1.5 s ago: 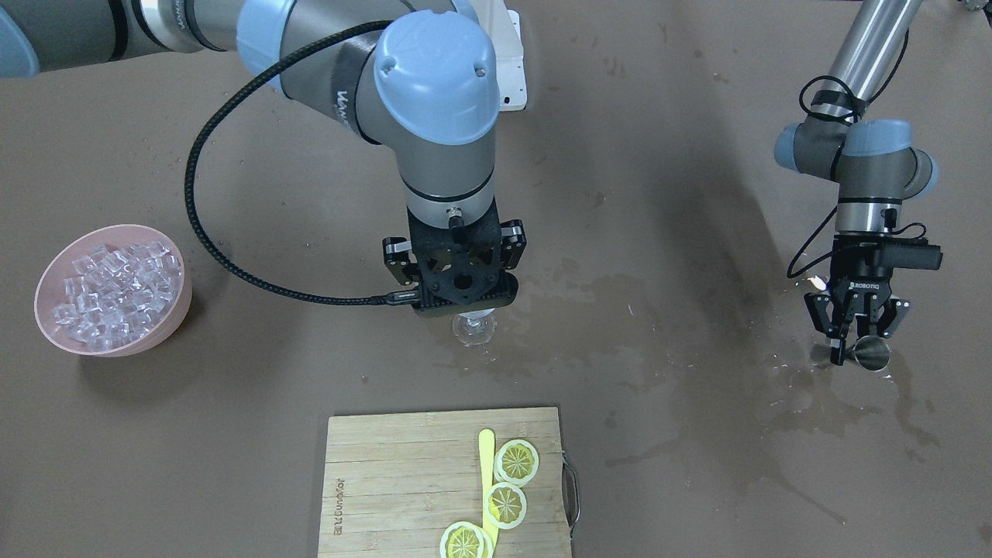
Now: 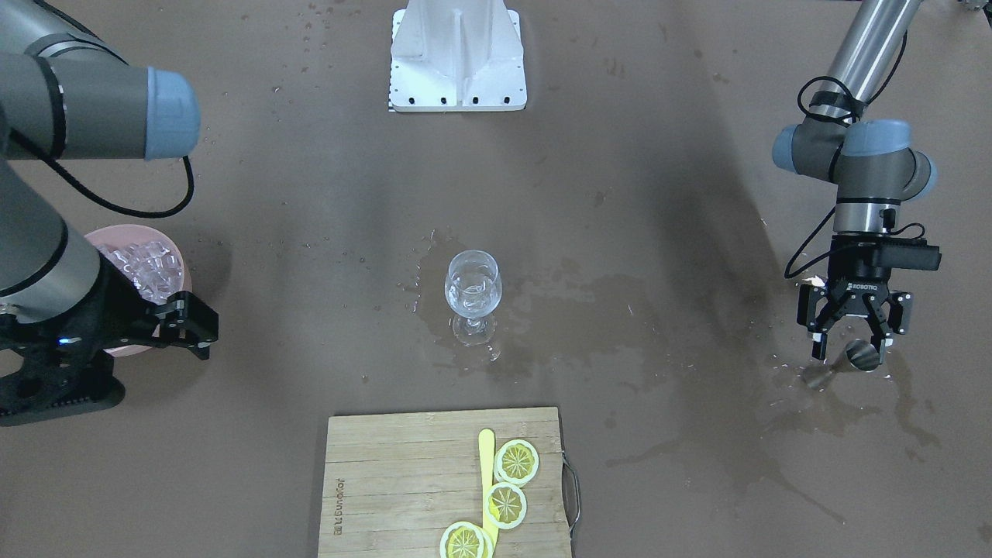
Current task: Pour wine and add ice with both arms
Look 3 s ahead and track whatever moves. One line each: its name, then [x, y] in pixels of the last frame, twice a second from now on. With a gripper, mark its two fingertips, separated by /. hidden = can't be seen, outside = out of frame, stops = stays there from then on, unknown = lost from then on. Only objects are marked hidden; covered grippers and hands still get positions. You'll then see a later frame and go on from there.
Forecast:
robot's left gripper: [872, 365]/[822, 361] [901, 363]/[838, 357] [964, 361]/[900, 356] outside/[971, 325] outside/[990, 275] outside outside
robot's right gripper: [200, 353]/[112, 368] [98, 350]/[11, 366] outside outside outside outside outside

